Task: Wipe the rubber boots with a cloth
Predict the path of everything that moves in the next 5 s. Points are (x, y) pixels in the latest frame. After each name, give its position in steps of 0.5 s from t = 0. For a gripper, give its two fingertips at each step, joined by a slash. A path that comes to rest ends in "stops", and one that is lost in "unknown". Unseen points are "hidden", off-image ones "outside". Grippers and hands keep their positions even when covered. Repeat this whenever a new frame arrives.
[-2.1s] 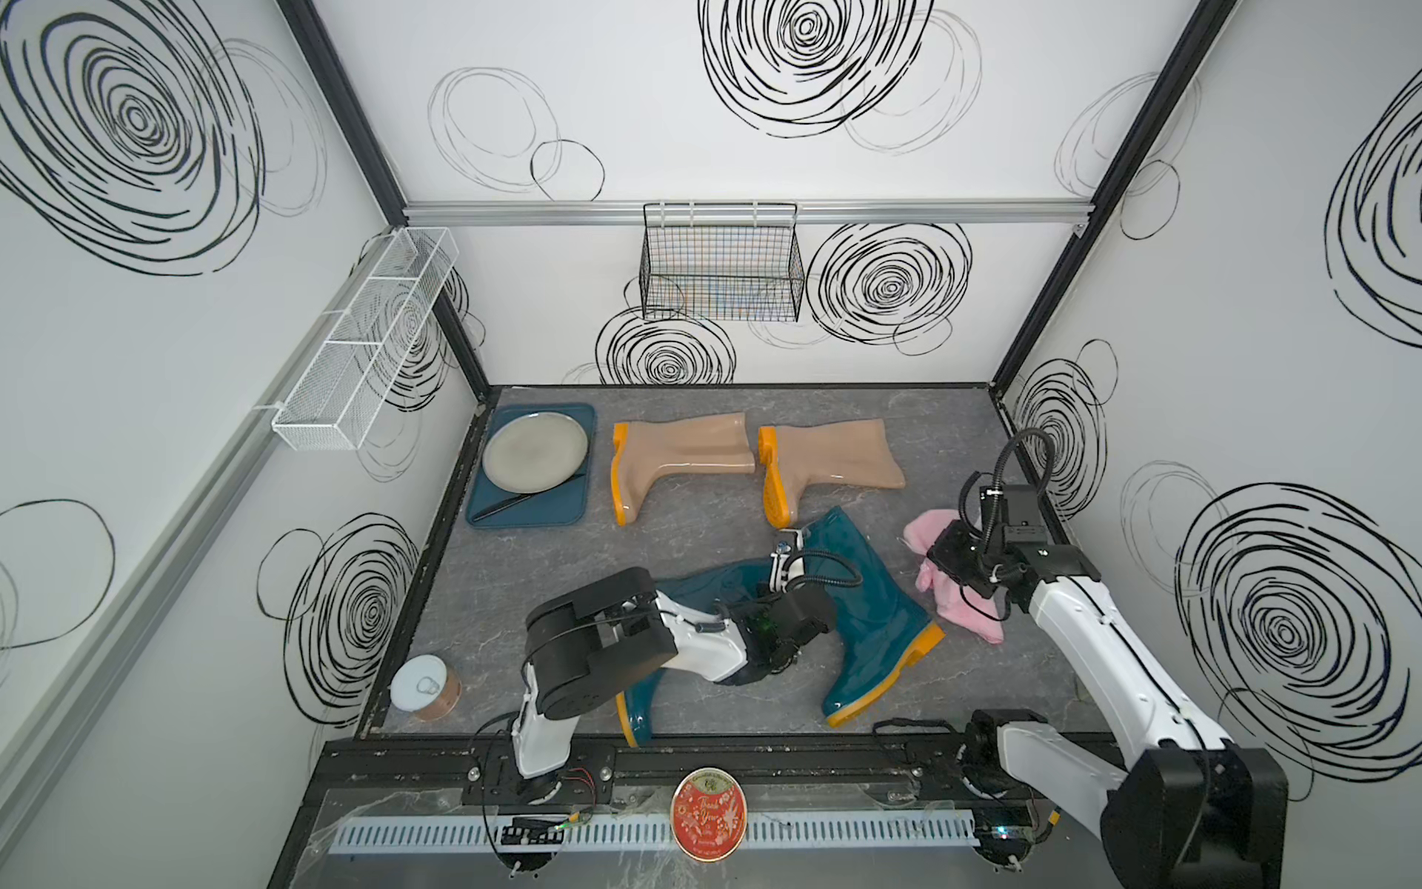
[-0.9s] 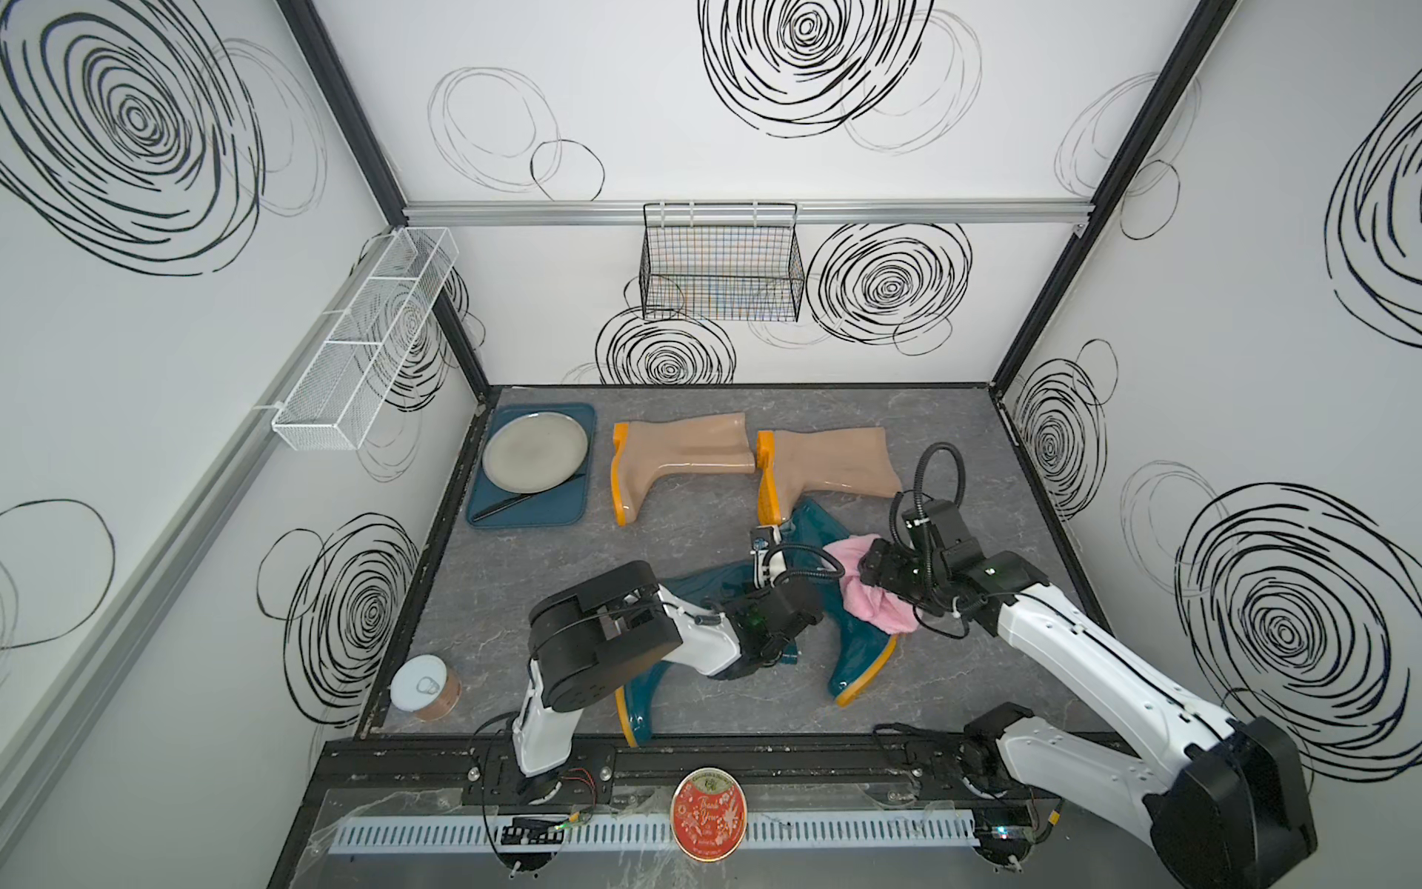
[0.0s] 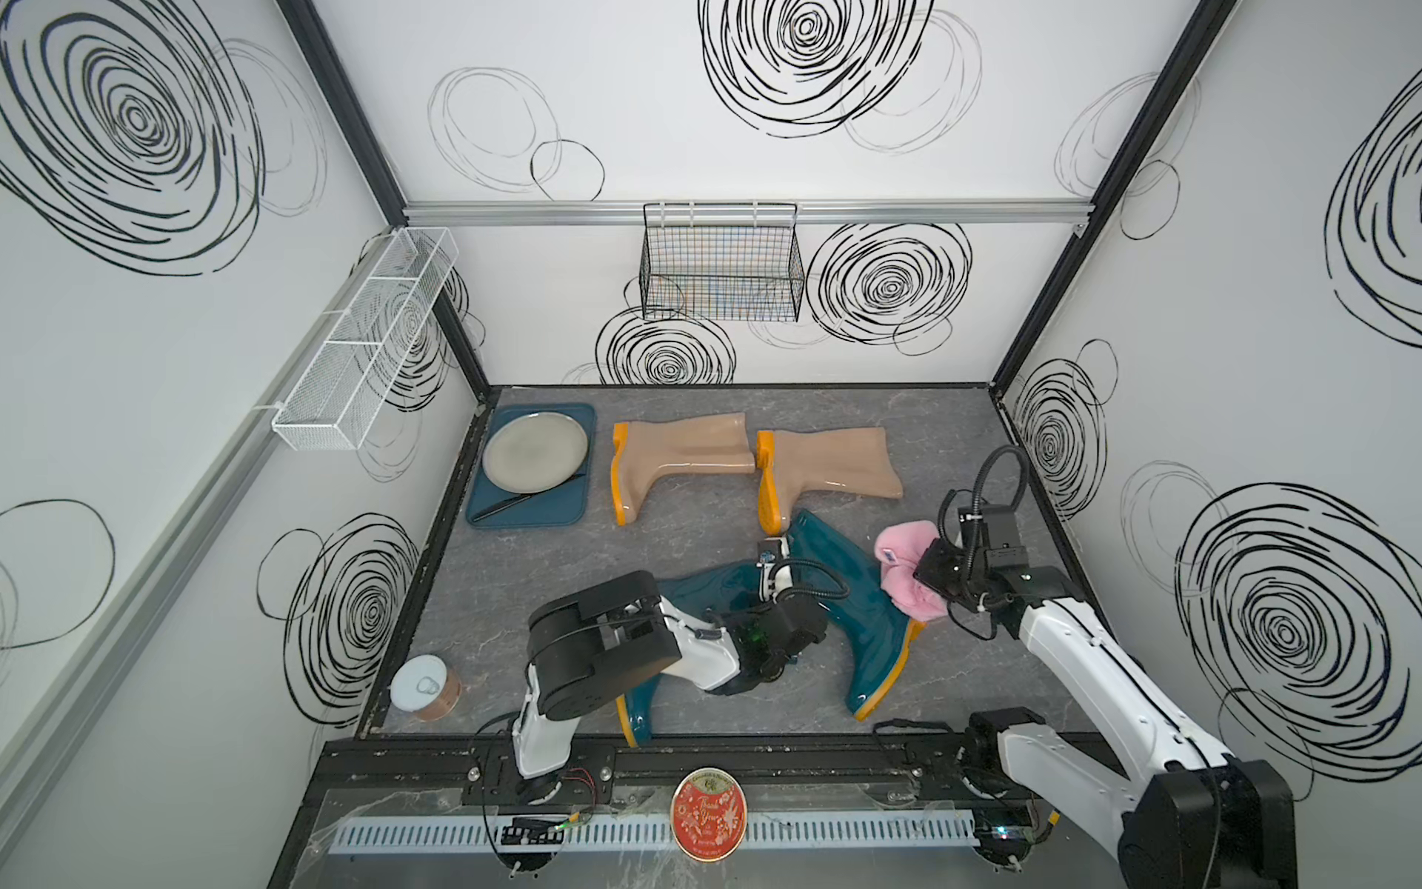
pink cloth: (911, 569) (886, 591) (867, 609) (856, 629) (852, 651) (848, 672) (882, 624) (906, 606) (885, 605) (863, 598) (825, 569)
right gripper: (915, 565)/(918, 578) (890, 590)/(893, 603) (868, 612)/(870, 625) (855, 632)/(857, 645) (850, 650)/(853, 664) (846, 669)/(848, 682) (885, 623)/(887, 636) (909, 605)/(911, 618) (891, 606)/(893, 619) (868, 597)/(870, 610) (823, 563)/(825, 576)

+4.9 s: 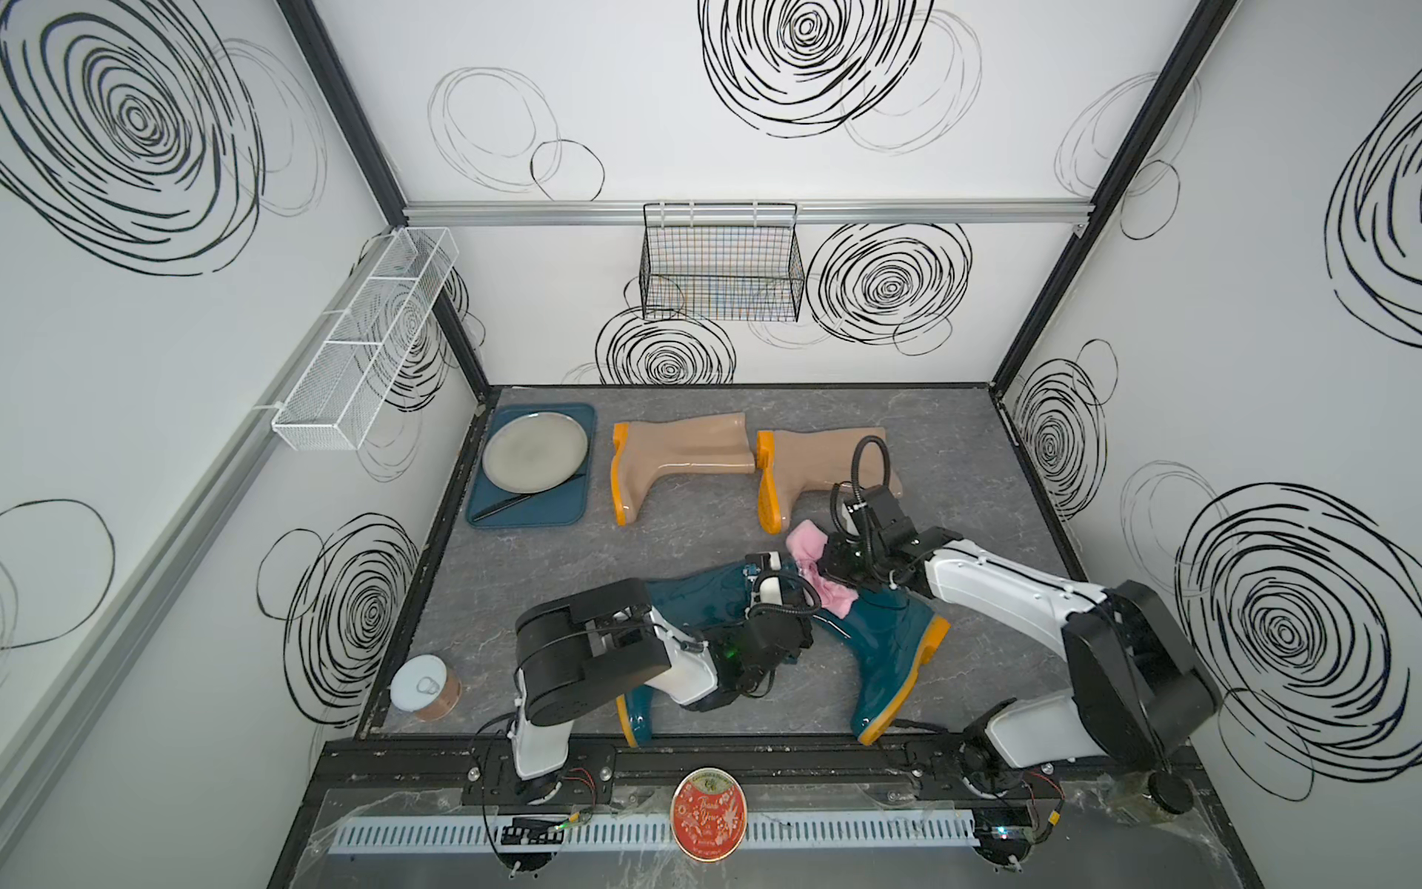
pink cloth: (822, 567) (842, 582) (824, 587) (861, 595) (904, 593) (927, 585) (862, 620) (843, 620) (829, 602) (840, 667) (864, 611)
right gripper: (820, 560)/(822, 573) (844, 580)/(847, 593) (813, 578)/(815, 591) (864, 597)/(866, 610) (911, 597)/(913, 610) (935, 583)/(937, 596) (862, 617)/(864, 631) (839, 618)/(841, 631) (824, 587)/(827, 600) (833, 660)/(835, 673) (878, 609)/(880, 622)

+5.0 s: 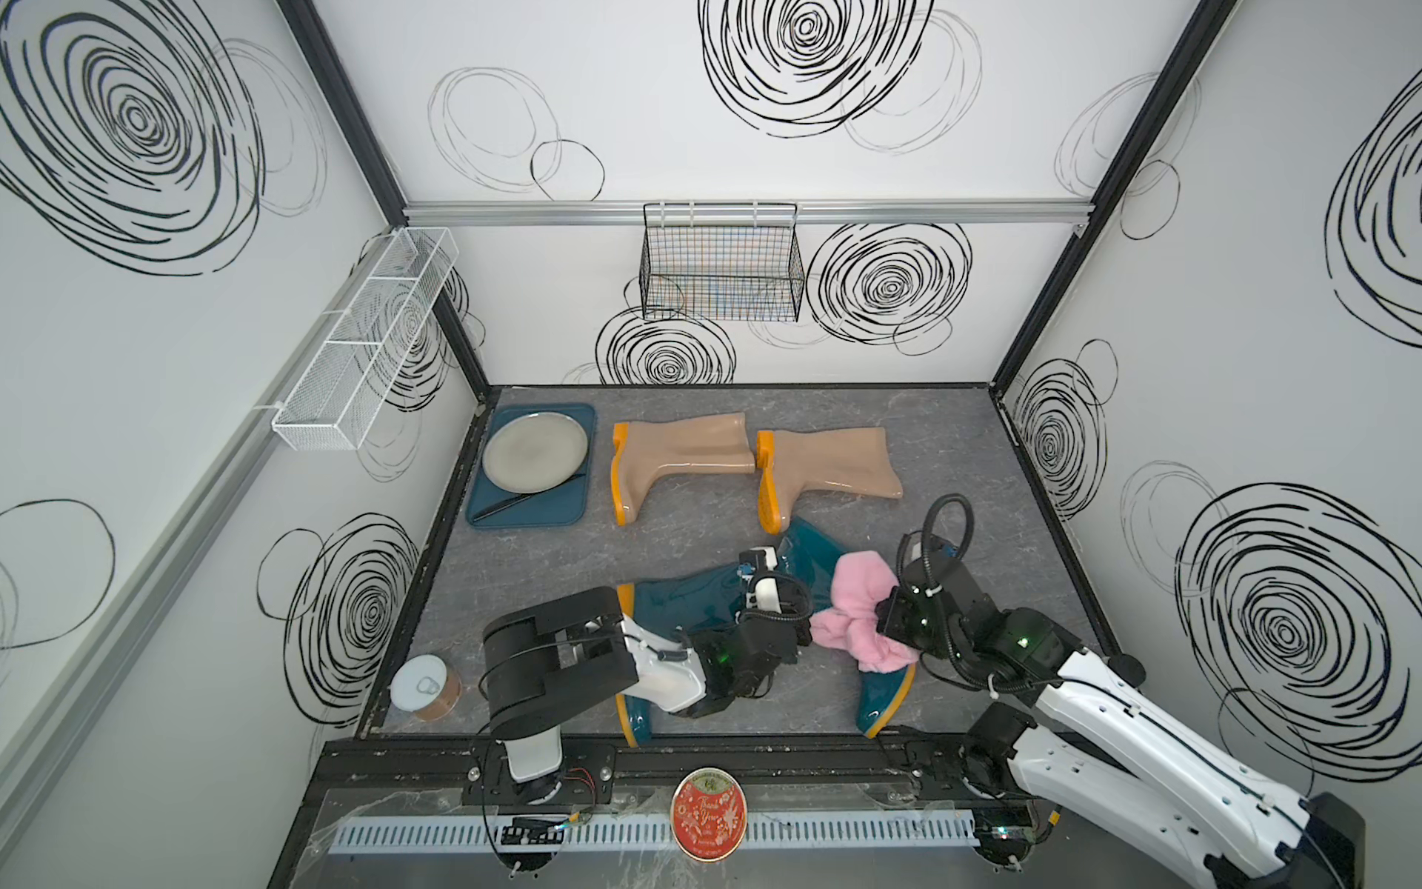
pink cloth: (864, 611) (904, 578) (899, 566) (845, 541) (829, 531) (886, 570) (835, 545) (804, 542) (893, 573) (913, 573) (858, 627)
right gripper: (878, 609)/(880, 622) (929, 580)/(931, 593) (912, 567)/(915, 579) (848, 533)/(853, 545) (831, 525)/(835, 536) (892, 573)/(895, 586) (838, 547)/(844, 560) (804, 547)/(813, 560) (911, 571)/(913, 585) (931, 571)/(933, 585) (853, 633)/(855, 647)

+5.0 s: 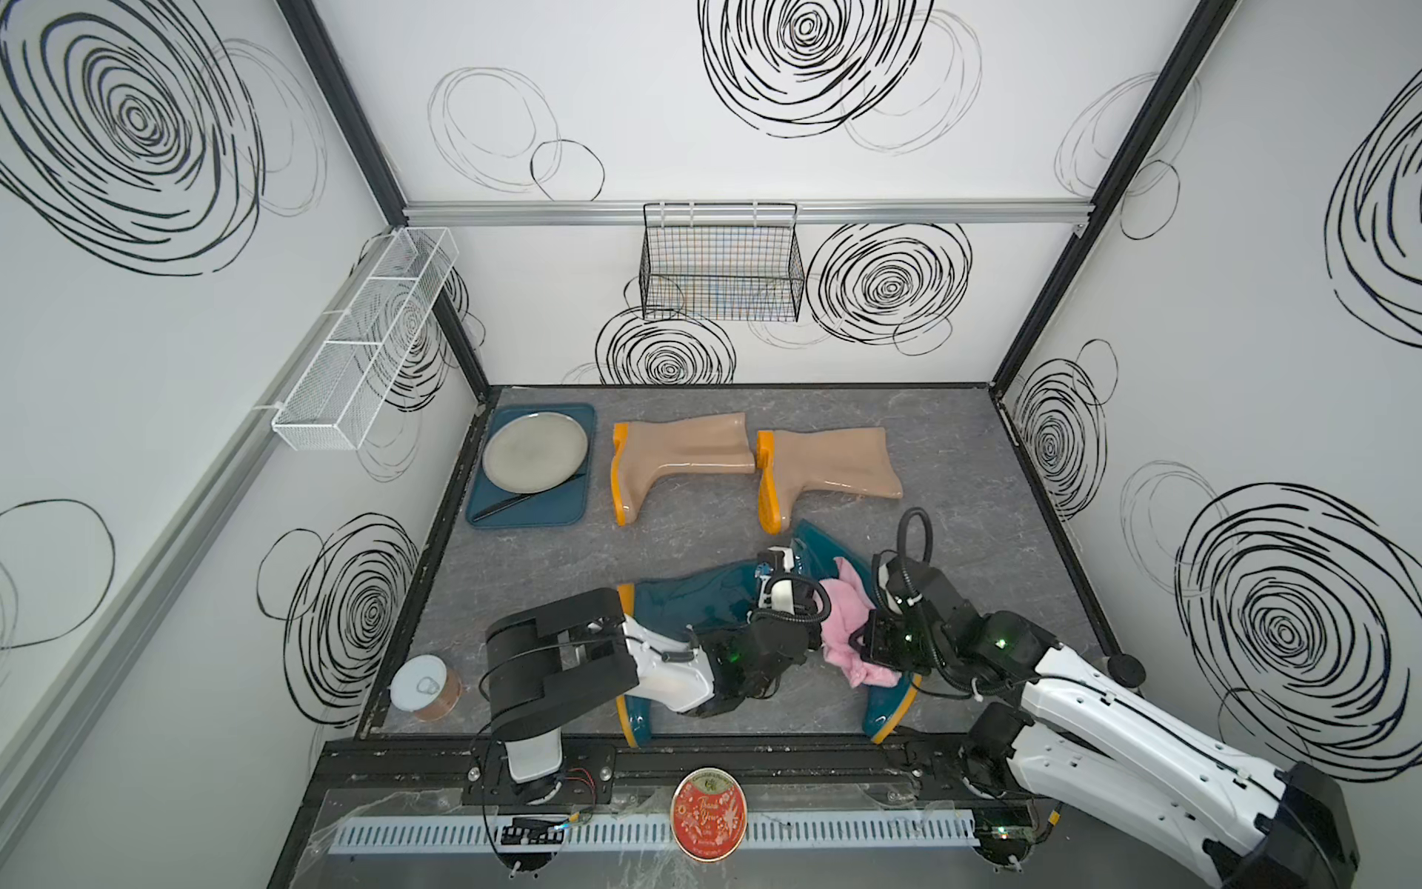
pink cloth: (858, 627) (841, 592) (824, 558) (873, 564) (967, 561) (1025, 554) (1120, 614) (1168, 639) (1175, 641) (1163, 635) (1147, 626)
teal rubber boot: (871, 622) (874, 622) (877, 622) (878, 624) (884, 612) (878, 559) (954, 539) (970, 503) (966, 487) (963, 488) (937, 478)
left gripper: (791, 551)/(802, 556) (792, 552)/(803, 557) (793, 553)/(804, 557) (795, 553)/(806, 558) (816, 535)/(827, 540) (878, 494)/(889, 500) (953, 448)/(966, 454) (973, 424)/(985, 430) (962, 438)/(975, 443) (969, 448)/(982, 455) (939, 438)/(954, 444)
right gripper: (853, 633)/(855, 647) (838, 595)/(843, 608) (824, 556)/(830, 569) (883, 569)/(889, 582) (972, 560)/(977, 574) (1027, 562)/(1021, 582) (1122, 631)/(1111, 653) (1175, 663)/(1163, 686) (1186, 668)/(1173, 690) (1174, 664)/(1161, 686) (1158, 652)/(1144, 674)

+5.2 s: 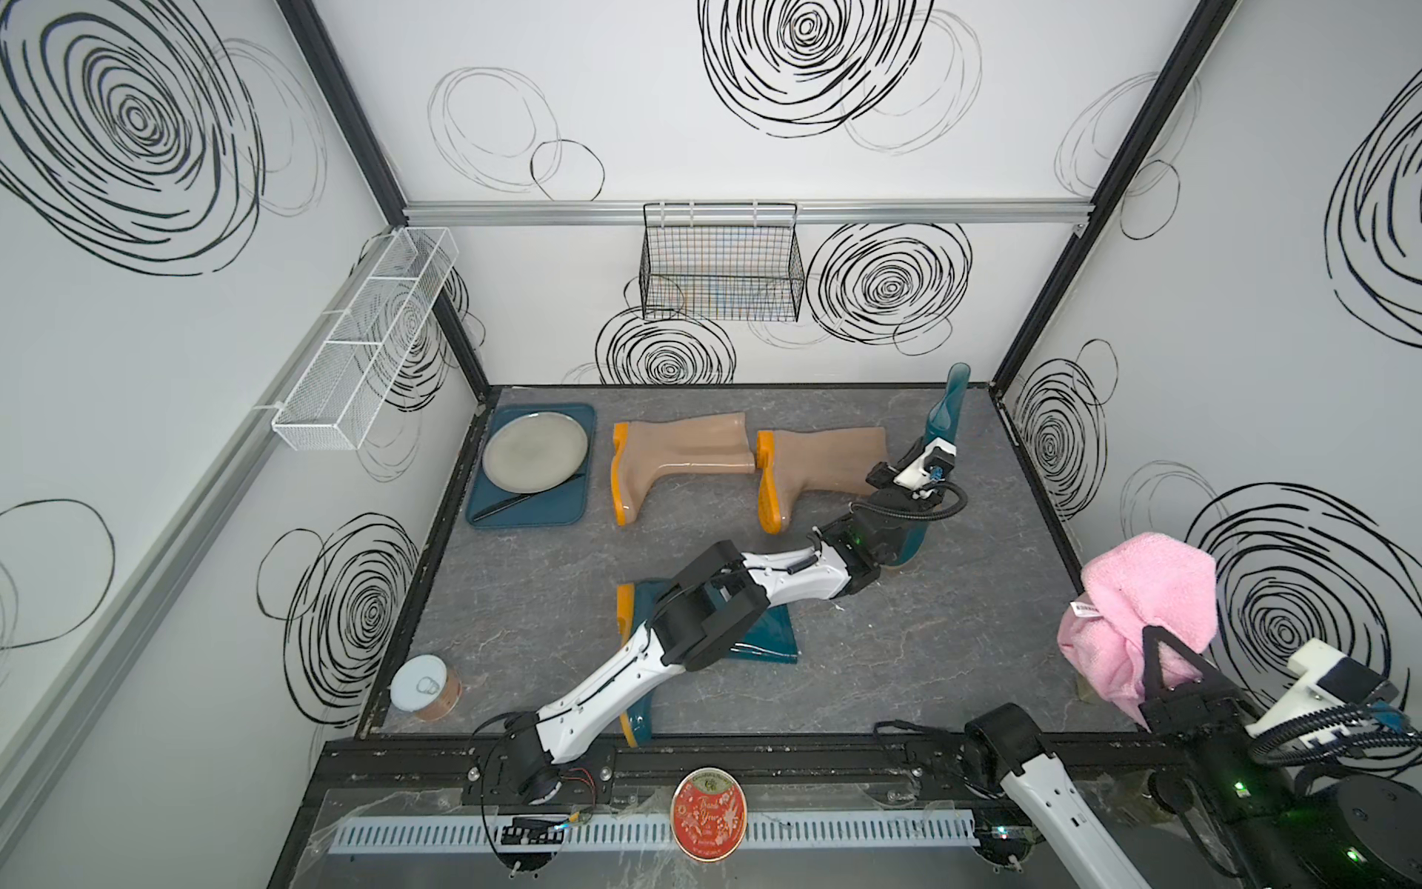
pink cloth: (1140, 622) (1126, 612) (1098, 596) (984, 568) (869, 560) (851, 560) (853, 555) (833, 563) (767, 595) (748, 579) (744, 571)
teal rubber boot: (696, 629) (696, 629) (696, 629) (696, 629) (696, 629) (696, 629) (711, 638) (767, 661) (799, 656) stops
left gripper: (927, 433)/(942, 440) (907, 436)/(944, 453) (902, 422)/(969, 456) (771, 491)/(833, 519) (633, 591)/(678, 591) (600, 620)/(647, 622) (634, 627)/(658, 632) (684, 610)/(707, 621) (713, 614)/(736, 625) (709, 623)/(731, 634) (709, 629)/(731, 640)
right gripper: (1151, 647)/(1138, 669) (1139, 638)/(1126, 660) (1113, 625)/(1102, 647) (995, 588)/(990, 605) (875, 560)/(878, 573) (858, 560)/(860, 573) (860, 555)/(863, 569) (841, 561)/(845, 575) (773, 589)/(778, 603) (753, 572)/(758, 585) (751, 562)/(758, 576)

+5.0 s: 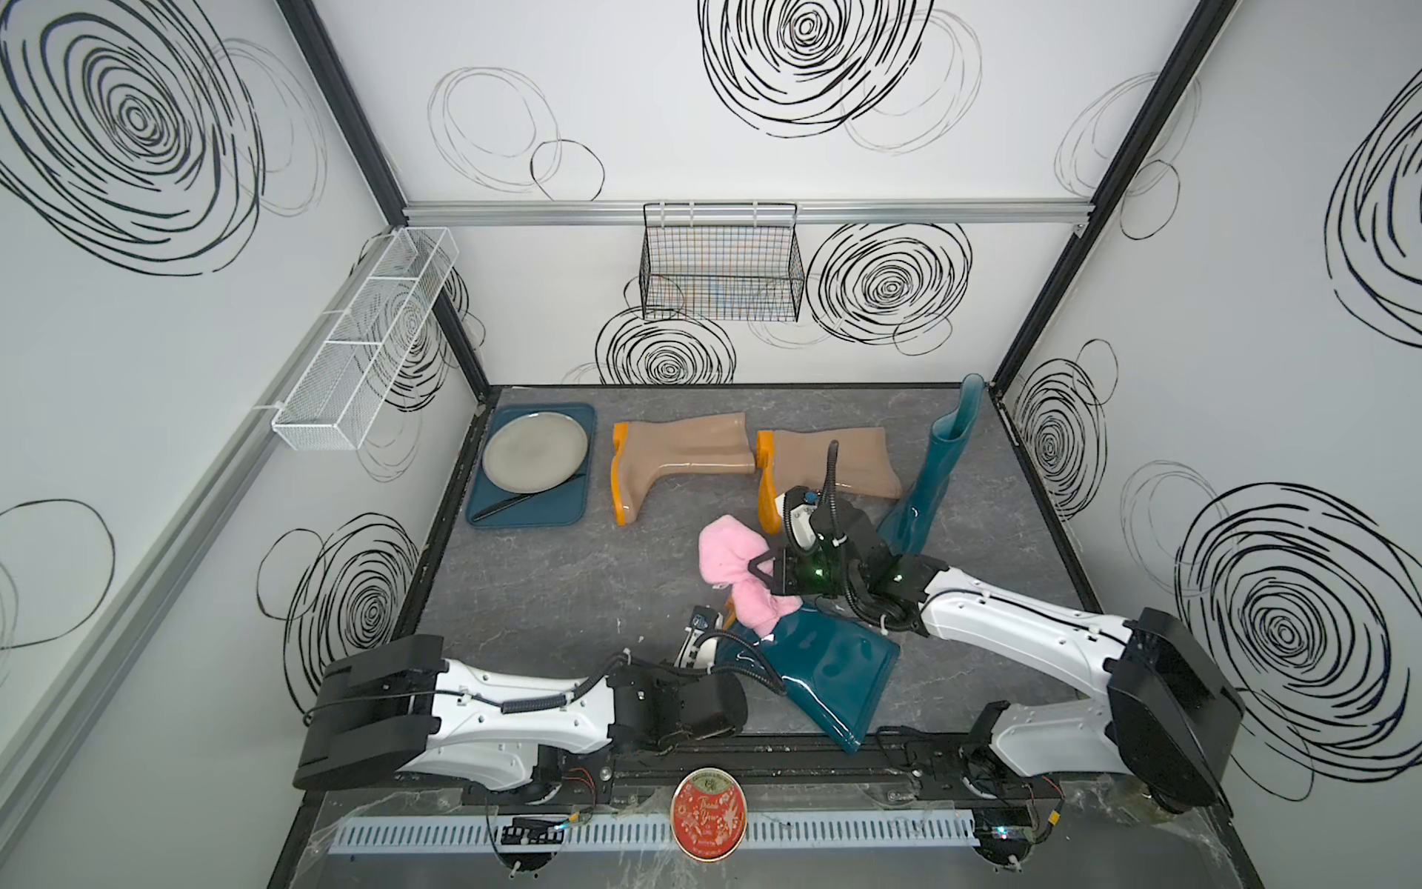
pink cloth: (744, 571) (791, 571) (783, 596) (775, 620) (777, 648) (820, 685) (795, 673) (821, 680) (793, 639) (806, 624) (840, 633)
right gripper: (751, 562)/(758, 576) (800, 562)/(802, 576) (786, 588)/(789, 601) (771, 613)/(775, 626) (769, 640)/(773, 653) (813, 673)/(819, 687) (786, 656)/(792, 669) (813, 662)/(818, 676) (774, 619)/(780, 632) (790, 607)/(795, 620) (831, 620)/(835, 633)

